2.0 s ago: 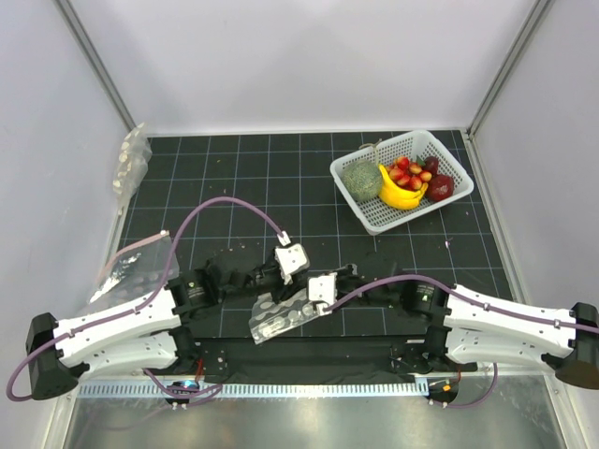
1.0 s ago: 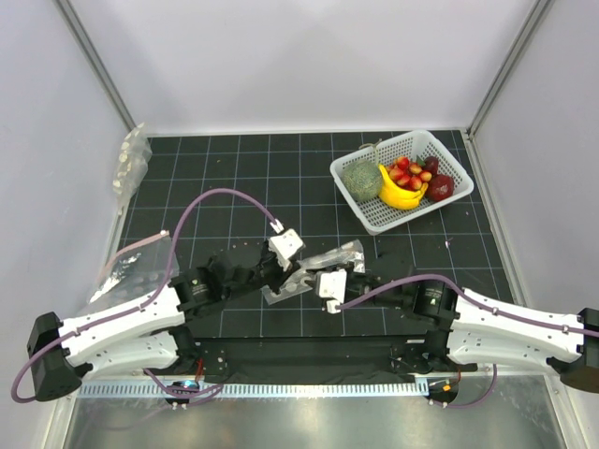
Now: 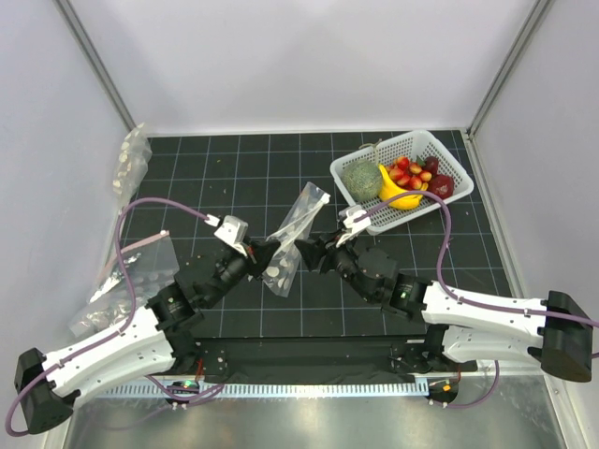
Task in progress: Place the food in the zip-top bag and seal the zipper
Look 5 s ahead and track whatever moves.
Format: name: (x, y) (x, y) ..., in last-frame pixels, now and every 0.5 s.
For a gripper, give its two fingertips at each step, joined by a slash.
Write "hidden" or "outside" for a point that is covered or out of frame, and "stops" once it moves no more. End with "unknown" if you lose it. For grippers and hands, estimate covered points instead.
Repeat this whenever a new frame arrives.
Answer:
clear zip-top bag with white dots: (294, 240) (303, 250) (305, 247) (296, 244) (297, 244) (274, 229) (273, 227) (270, 240) (278, 240) (284, 244) (288, 243)
robot's left gripper: (279, 241)/(279, 241) (291, 246)/(291, 246) (289, 245)/(295, 251) (290, 243)/(297, 250) (285, 244)/(290, 247) (246, 229)/(246, 229) (259, 221)/(260, 222) (272, 232)/(272, 232) (272, 228)/(273, 228) (274, 230)/(284, 235) (283, 237)/(287, 239)
robot's right gripper: (296, 241)/(310, 234) (299, 237)/(304, 235) (303, 237)/(303, 237) (293, 242)/(293, 242) (291, 245)/(291, 245) (305, 231)/(305, 231) (301, 232)/(301, 232) (293, 239)/(297, 238) (291, 242)/(291, 242) (294, 241)/(294, 241) (296, 238)/(296, 238)

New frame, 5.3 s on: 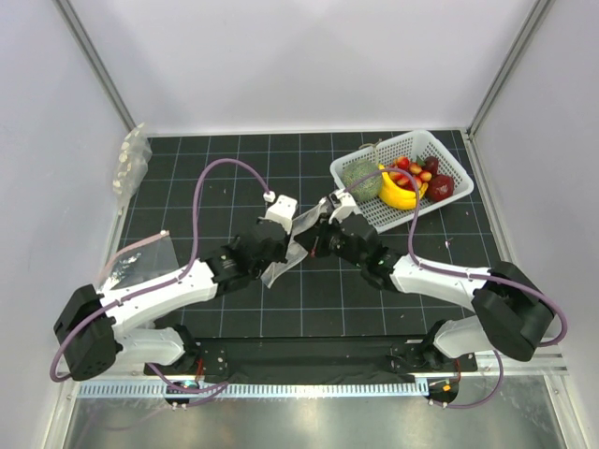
clear zip-top bag with white dots: (290, 241) (282, 237) (284, 246) (287, 251) (287, 248) (287, 243) (281, 236) (271, 238) (269, 241) (266, 239) (261, 239)
robot's left gripper: (285, 237)/(285, 237) (256, 231)/(257, 231) (250, 232)/(257, 233) (272, 239)/(299, 253) (283, 239)/(290, 242) (277, 233)/(277, 233) (263, 235)/(263, 235) (244, 227)/(244, 227) (249, 232)/(249, 232) (254, 232)/(254, 232) (254, 230)/(254, 230)
robot's right gripper: (297, 237)/(297, 237) (294, 239)/(294, 239) (297, 242)/(297, 242) (294, 242)/(294, 242) (294, 242)/(294, 242) (294, 243)/(294, 243) (300, 241)/(300, 241) (292, 240)/(293, 240) (289, 242)/(305, 241) (287, 235)/(309, 231) (315, 217)/(339, 215)

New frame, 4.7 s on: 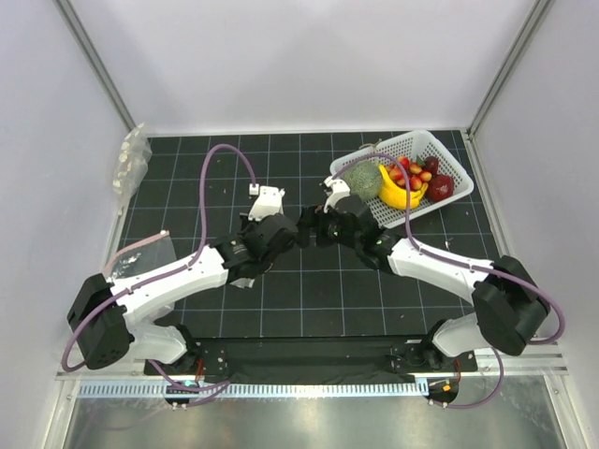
bunch of red lychees: (409, 174) (409, 174) (409, 174) hidden (402, 169) (390, 196) (379, 202) (382, 205) (381, 204) (381, 199) (363, 198)
small dark purple fruit: (431, 166) (431, 166) hidden hidden hidden hidden hidden (415, 166) hidden hidden (415, 166)
robot's right gripper: (290, 233)/(312, 229) (352, 195)/(382, 198) (392, 167)/(419, 182) (392, 166)/(405, 173) (410, 142)/(421, 150) (389, 171)/(398, 177) (371, 181)/(388, 191) (381, 181)/(405, 191) (382, 193)/(397, 197) (396, 184)/(396, 185) (368, 180)/(368, 180)

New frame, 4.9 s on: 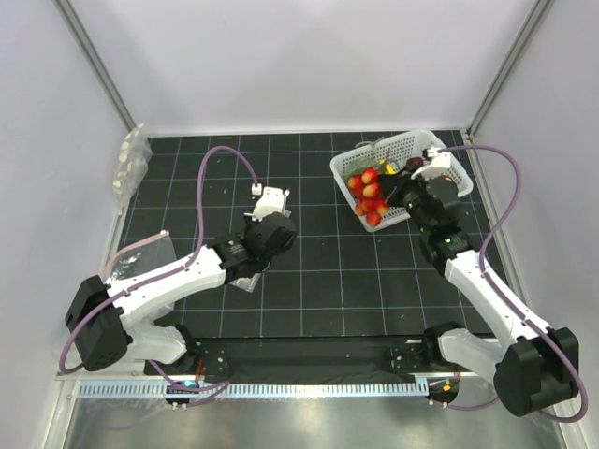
clear zip-top bag with white dots: (261, 241) (262, 241) (266, 239) (270, 236) (271, 233) (274, 227) (283, 218) (293, 210) (309, 204) (316, 207) (321, 208)
bunch of red lychees: (370, 195) (326, 217) (316, 222) (311, 240) (304, 267) (306, 266) (311, 254) (318, 244) (325, 234) stops
robot's left gripper: (263, 234)/(263, 234) (265, 235)/(265, 235) (267, 233)/(267, 233) (264, 231)/(264, 231) (265, 229)/(265, 229) (273, 231)/(273, 231) (281, 234)/(281, 234) (290, 237)/(290, 237) (300, 237)/(300, 237) (308, 241)/(308, 241) (320, 248)/(320, 248)
robot's right gripper: (380, 176)/(380, 176) (324, 196)/(325, 196) (319, 199)/(319, 199) (304, 221)/(304, 221) (291, 251)/(291, 251) (287, 252)/(288, 252) (302, 233)/(303, 234) (311, 224)/(311, 224) (328, 211)/(328, 212) (331, 217)/(332, 218) (334, 221)/(335, 222)

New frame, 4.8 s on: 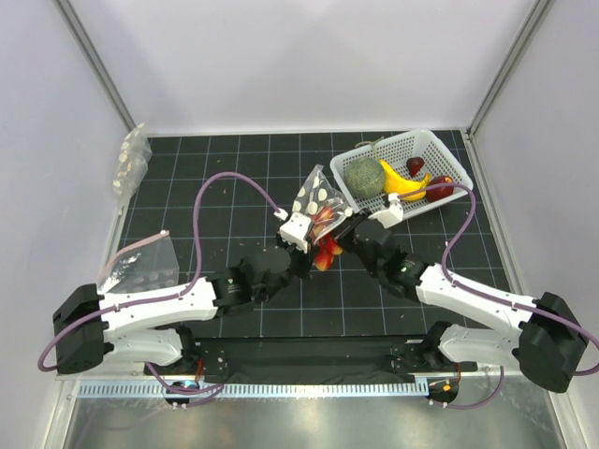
clear zip-top bag with white dots: (318, 207) (327, 211) (336, 213) (342, 212) (343, 212) (344, 212) (346, 210) (338, 217) (316, 239) (305, 255) (303, 256)
bunch of red lychees: (323, 239) (331, 237) (338, 236) (342, 233) (341, 231) (339, 230) (337, 229) (337, 232) (325, 252) (325, 259) (321, 259)
robot's left gripper: (320, 247)/(320, 247) (327, 251)/(327, 251) (331, 252)/(331, 252) (329, 246)/(329, 246) (325, 242)/(325, 242) (323, 238)/(323, 238) (326, 235)/(326, 235) (326, 223)/(326, 223) (324, 234)/(324, 234) (319, 238)/(319, 238) (311, 238)/(311, 238)
robot's right gripper: (333, 221)/(333, 222) (343, 218)/(343, 218) (361, 219)/(361, 220) (362, 219)/(362, 219) (360, 216)/(360, 216) (360, 215)/(360, 215) (357, 217)/(357, 217) (368, 213)/(368, 214) (367, 200)/(373, 221) (377, 169)/(392, 185) (336, 234)/(365, 237)

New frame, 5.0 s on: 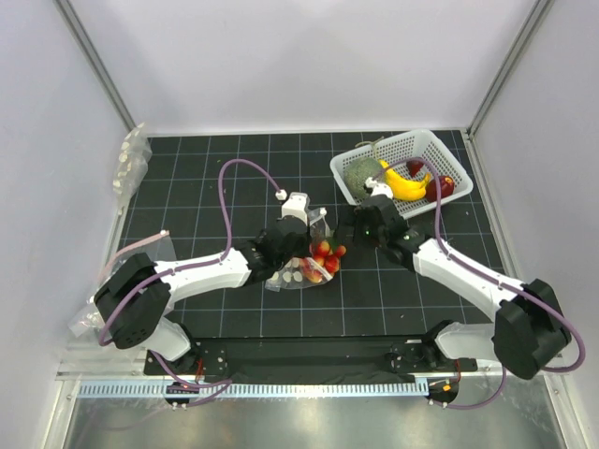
clear zip-top bag with white dots: (303, 256) (303, 256) (302, 256) (296, 250) (292, 249) (301, 247) (307, 251) (316, 262) (310, 261) (308, 256) (308, 255)
robot's left gripper: (311, 238)/(311, 238) (309, 239)/(309, 239) (313, 240)/(313, 240) (315, 242)/(315, 242) (313, 244)/(313, 244) (316, 243)/(316, 243) (321, 247)/(321, 247) (328, 255)/(328, 255) (317, 244)/(317, 244) (311, 238)/(311, 238) (310, 238)/(310, 238)
robot's right gripper: (336, 235)/(365, 237) (343, 243)/(368, 246) (335, 251)/(360, 253) (324, 251)/(349, 250) (327, 247)/(339, 247) (325, 246)/(338, 245) (326, 248)/(338, 246) (321, 246)/(342, 243) (318, 242)/(347, 238) (325, 244)/(350, 242) (333, 245)/(347, 244)

